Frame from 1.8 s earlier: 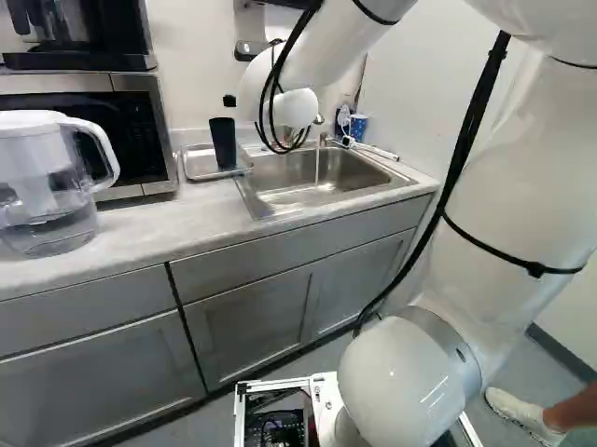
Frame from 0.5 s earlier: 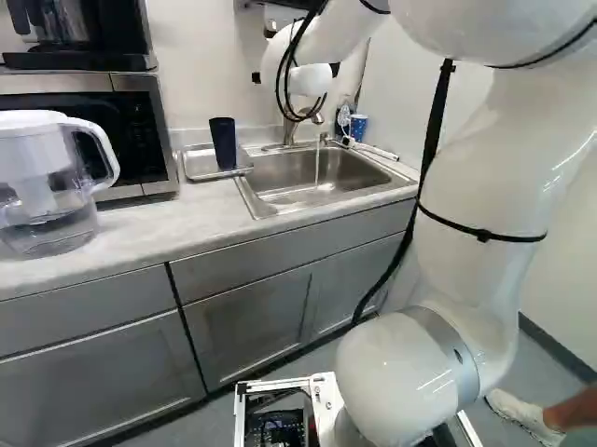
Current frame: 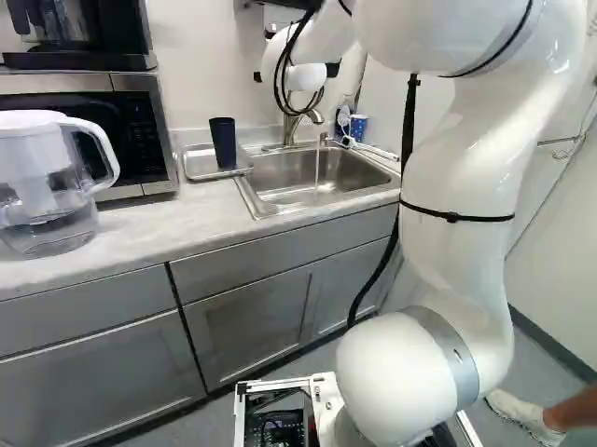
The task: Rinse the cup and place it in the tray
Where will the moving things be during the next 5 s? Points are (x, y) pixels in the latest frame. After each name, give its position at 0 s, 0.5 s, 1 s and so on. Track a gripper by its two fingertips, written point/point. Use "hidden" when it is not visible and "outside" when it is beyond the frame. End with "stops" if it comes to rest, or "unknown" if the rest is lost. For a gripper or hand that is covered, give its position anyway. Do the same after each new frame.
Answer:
robot gripper: (263, 88)/(298, 93) (260, 88)/(294, 93) (260, 90)/(294, 95) (260, 92)/(294, 97) (260, 93)/(294, 99) (260, 94)/(295, 100) (260, 94)/(296, 100) (261, 95)/(295, 105) (261, 98)/(295, 112) (261, 101)/(296, 117) (262, 104)/(299, 120)

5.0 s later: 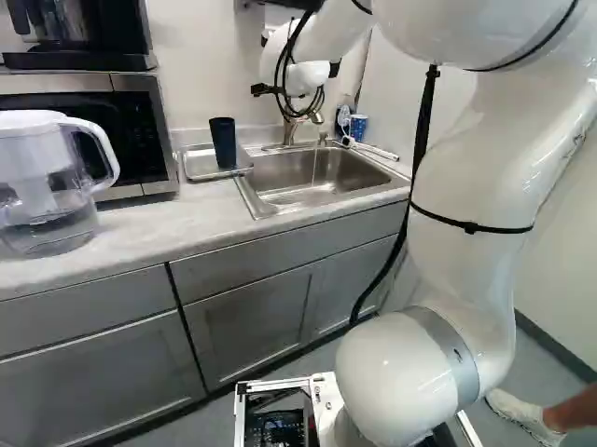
robot gripper: (262, 104)/(299, 120) (269, 116)/(312, 128) (277, 128)/(325, 136) (284, 139)/(336, 143) (288, 142)/(342, 146) (289, 134)/(341, 142) (291, 116)/(336, 134) (289, 96)/(330, 114) (281, 87)/(321, 100) (271, 86)/(307, 98) (264, 90)/(299, 101)

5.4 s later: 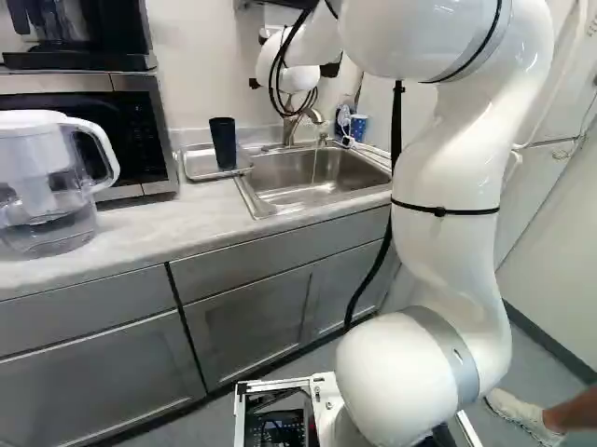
metal faucet handle: (289, 103) (290, 105) (290, 105) (290, 105) (290, 105) (290, 105) (290, 105) (290, 105) (291, 105) (292, 103) (302, 102)
robot gripper: (259, 95)/(294, 106) (262, 102)/(296, 118) (269, 104)/(305, 122) (277, 107)/(315, 125) (284, 116)/(329, 133) (288, 133)/(340, 142) (288, 140)/(341, 145) stops

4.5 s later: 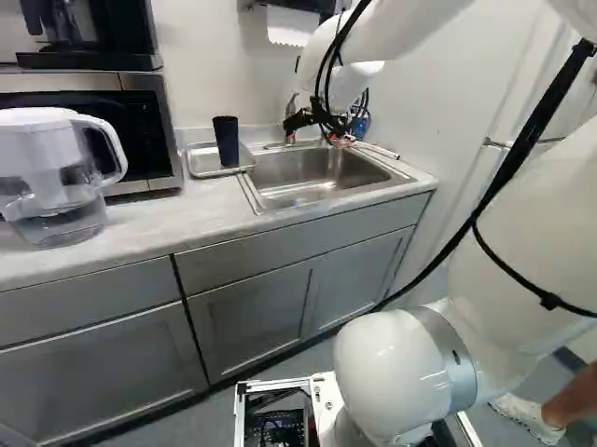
metal faucet handle: (292, 103) (302, 102) (308, 101) (304, 100) (299, 99) stops
robot gripper: (288, 141)/(341, 145) (288, 141)/(341, 145) (288, 141)/(341, 145) (288, 141)/(341, 145) (288, 141)/(341, 145) (288, 141)/(341, 145) (289, 142)/(341, 148) (291, 147)/(341, 157) (294, 159)/(344, 173) (301, 178)/(347, 199) (308, 198)/(350, 227)

